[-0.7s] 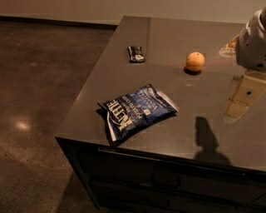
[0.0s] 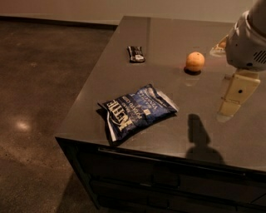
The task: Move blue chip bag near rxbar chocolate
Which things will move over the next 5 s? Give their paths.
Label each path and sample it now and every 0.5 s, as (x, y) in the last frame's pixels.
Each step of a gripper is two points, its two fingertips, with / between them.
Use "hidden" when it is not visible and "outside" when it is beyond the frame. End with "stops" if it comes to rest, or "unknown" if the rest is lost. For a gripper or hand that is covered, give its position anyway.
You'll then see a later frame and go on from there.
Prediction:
blue chip bag: (137, 111) (137, 111) (137, 111) (137, 111) (137, 111) (137, 111) (139, 108) (142, 97) (147, 75) (148, 57) (143, 54)
robot gripper: (222, 120)/(212, 53) (204, 119)/(191, 59) (190, 121)/(173, 66) (177, 125)/(156, 75) (166, 130)/(141, 83) (155, 129)/(132, 87) (148, 119)/(133, 90) (145, 102)/(139, 85) (149, 78)/(144, 65) (149, 59)/(146, 49) (143, 56)/(141, 46)

